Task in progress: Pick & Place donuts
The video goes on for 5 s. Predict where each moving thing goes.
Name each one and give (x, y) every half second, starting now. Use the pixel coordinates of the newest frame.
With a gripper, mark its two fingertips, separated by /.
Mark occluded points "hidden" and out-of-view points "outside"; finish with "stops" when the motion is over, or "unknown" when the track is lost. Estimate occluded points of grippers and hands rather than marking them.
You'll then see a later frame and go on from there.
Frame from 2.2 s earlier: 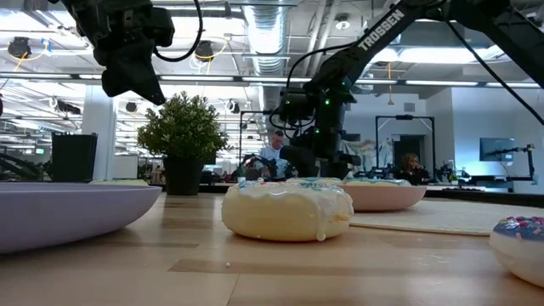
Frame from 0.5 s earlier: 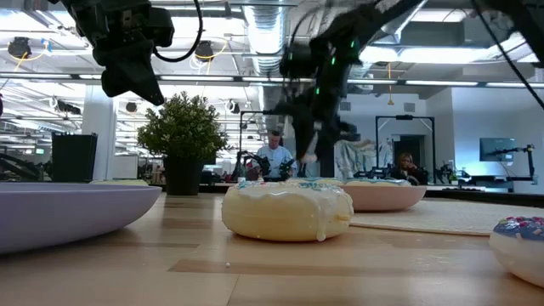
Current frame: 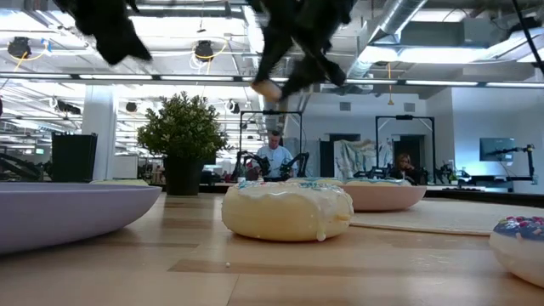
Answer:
small purple-frosted donut: (267, 89) (128, 44) (60, 159) (68, 165) (70, 201) stops
robot's left gripper: (152, 60)/(152, 60) (119, 53)/(119, 53) (113, 60)/(113, 60) (113, 61)/(113, 61) (113, 61)/(113, 61) (113, 61)/(113, 61) (113, 61)/(113, 61) (122, 58)/(122, 58) (183, 55)/(183, 55) (262, 38)/(262, 38) (316, 43)/(317, 43)
robot's right gripper: (254, 86)/(273, 100) (110, 34)/(141, 69) (27, 153)/(78, 176) (30, 151)/(86, 176) (45, 149)/(100, 177) (127, 26)/(156, 64) (191, 54)/(205, 73) (284, 61)/(290, 77) (415, 88)/(413, 103) (455, 121)/(450, 132) (467, 135)/(460, 144)

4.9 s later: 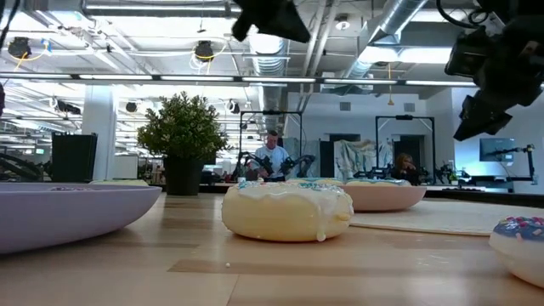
robot's left gripper: (308, 38)/(308, 38) (326, 97)/(336, 93) (296, 141)/(317, 137) (287, 169)/(307, 168) (272, 179)/(293, 181) (275, 182)/(293, 183) (275, 179)/(289, 178) (292, 90)/(292, 90) (246, 52)/(246, 52) (188, 77)/(188, 77) (146, 47)/(146, 47)
robot's right gripper: (463, 131)/(457, 141) (467, 137)/(462, 147) (456, 137)/(453, 145) (452, 136)/(452, 145) (452, 136)/(452, 145) (452, 136)/(452, 145) (444, 127)/(444, 137) (436, 116)/(436, 128) (419, 122)/(417, 131) (316, 112)/(331, 121) (273, 151)/(300, 159)

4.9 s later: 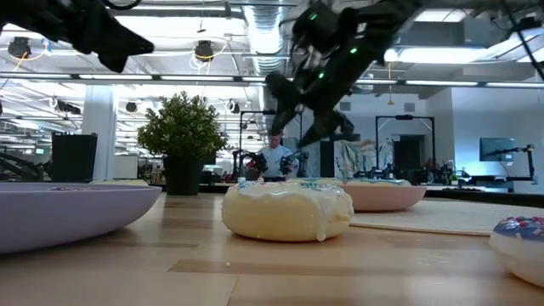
robot's left gripper: (154, 48)/(154, 48) (128, 43)/(128, 43) (123, 51)/(123, 51) (122, 52)/(122, 52) stops
robot's right gripper: (271, 137)/(295, 147) (259, 172)/(287, 178) (271, 181)/(298, 187) (268, 192)/(295, 198) (263, 184)/(289, 189) (267, 185)/(285, 188) (271, 187)/(283, 189) (274, 188)/(283, 190) (274, 189)/(284, 190) (280, 191)/(285, 191) (269, 177)/(273, 177)

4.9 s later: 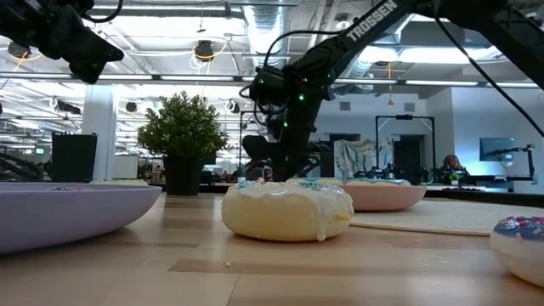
robot's left gripper: (122, 56)/(122, 56) (119, 62)/(119, 62) (104, 56)/(104, 56) (108, 58)/(108, 58) stops
robot's right gripper: (274, 184)/(279, 184) (255, 146)/(256, 146) (254, 147)/(268, 151) (249, 144)/(275, 152) (267, 153)/(293, 159) (261, 193)/(287, 198) (255, 195)/(281, 197) (255, 193)/(281, 197) (261, 193)/(284, 196) (269, 196)/(286, 196) (260, 186)/(276, 185)

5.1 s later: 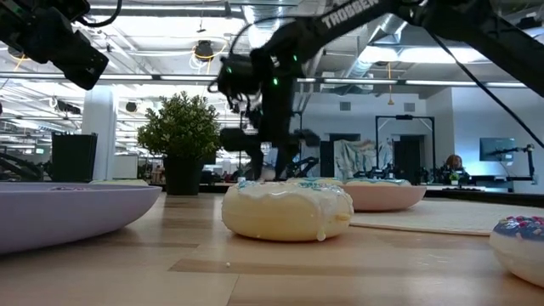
small green-frosted donut: (266, 175) (222, 105) (115, 63) (36, 100) (36, 171) (24, 195) stops
robot's left gripper: (105, 62)/(105, 62) (105, 62)/(105, 62) (105, 61)/(105, 61) (102, 60)/(102, 60) (103, 60)/(103, 60) (103, 60)/(103, 60) (103, 60)/(103, 60) (103, 57)/(103, 57) (139, 60)/(135, 43) (180, 83)/(185, 61) (155, 112)/(167, 108)
robot's right gripper: (258, 178)/(274, 177) (211, 110)/(233, 114) outside/(124, 30) (9, 111)/(60, 133) (6, 170)/(59, 185) outside/(67, 191) (48, 3)/(98, 56) (208, 2)/(209, 5) (354, 58)/(354, 58) (427, 99)/(427, 99) (436, 101)/(436, 101)

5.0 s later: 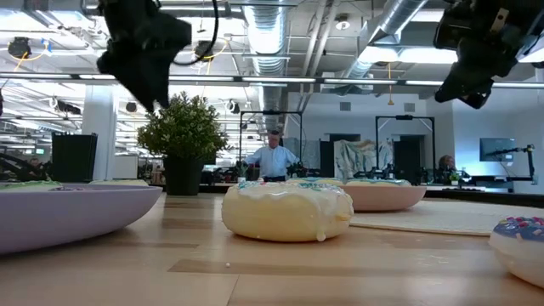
large yellow donut: (119, 190) (119, 190) (119, 190) (123, 187) (133, 182) (142, 177) (177, 151) (251, 94) (317, 135) (337, 153) (343, 154)
robot's left gripper: (155, 112)/(167, 108) (124, 145)/(138, 153) (122, 164)/(132, 173) (113, 190)/(123, 196) (121, 192)/(130, 195) (124, 192)/(130, 194) (174, 158)/(180, 156) (258, 83)/(266, 75) (338, 131)/(347, 125) (346, 148)/(351, 147) (355, 151)/(359, 149)
robot's right gripper: (436, 101)/(436, 101) (437, 102)/(437, 102) (437, 102)/(437, 102) (430, 104)/(430, 104) (430, 104)/(430, 104) (428, 103)/(428, 103) (419, 98)/(419, 98) (417, 132)/(417, 132) (424, 116)/(424, 116) (430, 110)/(430, 110) (439, 106)/(439, 106)

